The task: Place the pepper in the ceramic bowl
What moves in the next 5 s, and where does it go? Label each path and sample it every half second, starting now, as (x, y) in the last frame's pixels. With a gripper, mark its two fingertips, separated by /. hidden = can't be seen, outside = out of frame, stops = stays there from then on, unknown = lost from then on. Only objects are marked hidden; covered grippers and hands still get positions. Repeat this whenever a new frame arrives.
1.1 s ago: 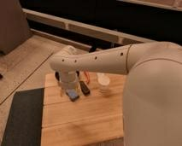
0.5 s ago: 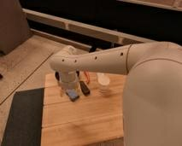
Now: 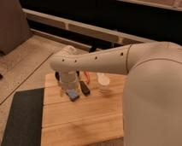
robot's right gripper: (63, 96)/(81, 94) (63, 96)/(81, 94) (63, 96)/(81, 94) (65, 87)/(82, 83) (63, 74)/(79, 69) (63, 77)/(79, 73) (69, 74)/(83, 70) (78, 71)/(90, 68) (78, 71)/(90, 69) (79, 73)/(92, 70) (81, 74)/(94, 71)

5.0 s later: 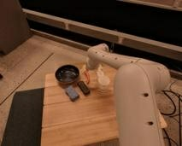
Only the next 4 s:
red chili pepper: (87, 76) (87, 76) (87, 76) (87, 76) (87, 76) (84, 72) (77, 67) (71, 72) (68, 73)
robot's right gripper: (81, 74)/(94, 71) (84, 74)/(96, 72) (83, 77)/(94, 75) (85, 80)/(96, 78) (88, 79)/(91, 78) (86, 74)/(87, 74) (78, 69)/(79, 68) (70, 76)/(74, 74) (65, 80)/(77, 73)

